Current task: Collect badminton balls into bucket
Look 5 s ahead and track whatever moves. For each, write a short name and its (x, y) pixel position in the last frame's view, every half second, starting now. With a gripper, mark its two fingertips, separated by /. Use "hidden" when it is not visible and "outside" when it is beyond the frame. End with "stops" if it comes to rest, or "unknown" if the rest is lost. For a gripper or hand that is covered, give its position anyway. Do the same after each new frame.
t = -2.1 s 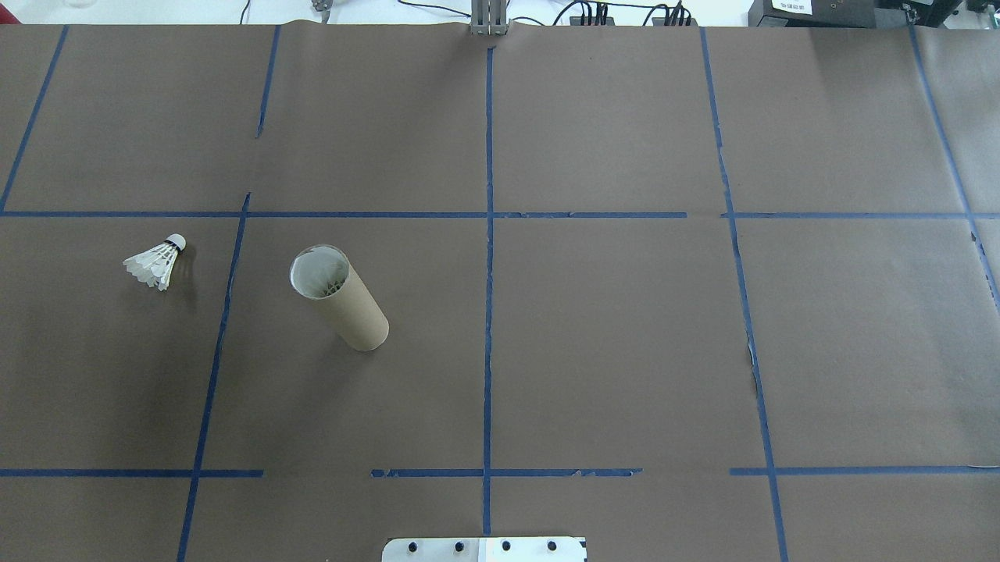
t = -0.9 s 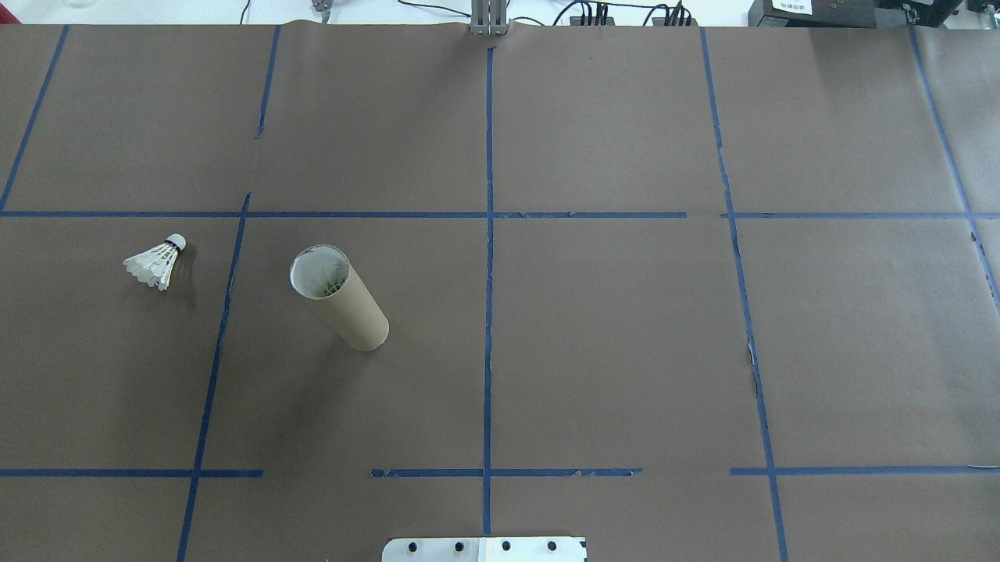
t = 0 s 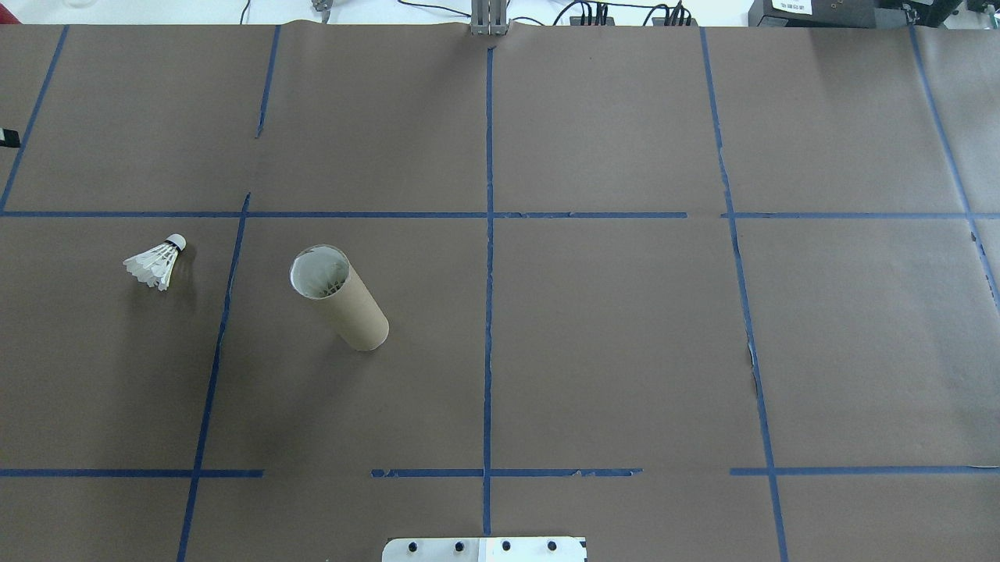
white feather shuttlecock: (155, 262) (155, 262) (155, 262) (155, 262) (155, 262) (156, 261) (160, 264) (142, 251) (120, 212) (151, 183) (231, 175)
black two-finger gripper: (20, 144)/(0, 172) (66, 178)/(27, 213) (121, 207)/(96, 256) (140, 230)/(117, 278) (150, 237)/(136, 270) (152, 241)/(139, 261) (154, 249)/(146, 258) (136, 238)/(129, 243) (118, 195)/(110, 200) (160, 163)/(151, 168) (253, 155)/(241, 158)

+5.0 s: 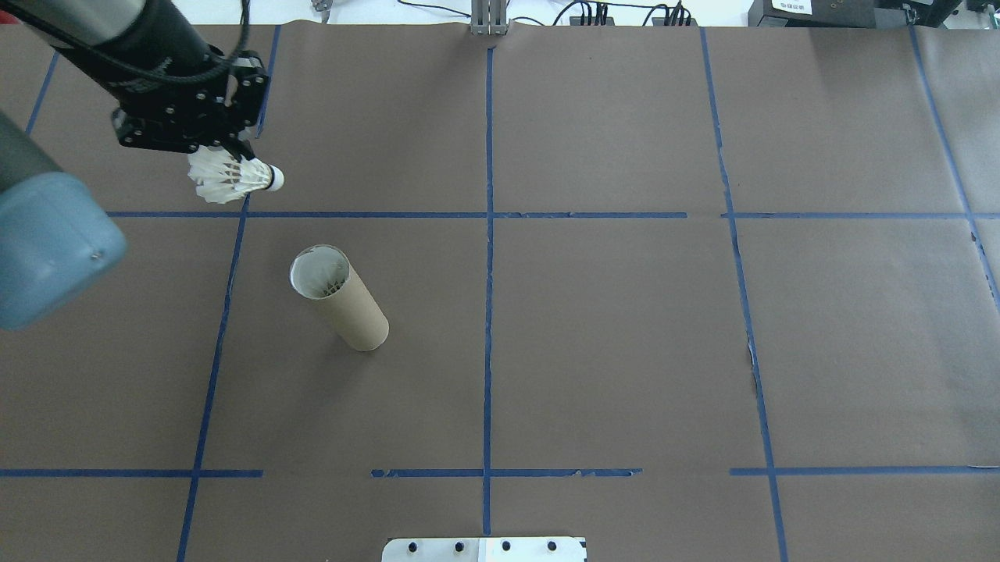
white feather shuttlecock: (231, 175) (287, 237) (284, 251) (297, 259) (319, 270) stops
black two-finger gripper: (253, 155)/(241, 158) (316, 220)/(305, 223) (316, 236)/(305, 238) (328, 237)/(294, 245) (327, 205)/(245, 220) (211, 141)/(115, 144) (87, 128)/(3, 120) outside outside outside outside

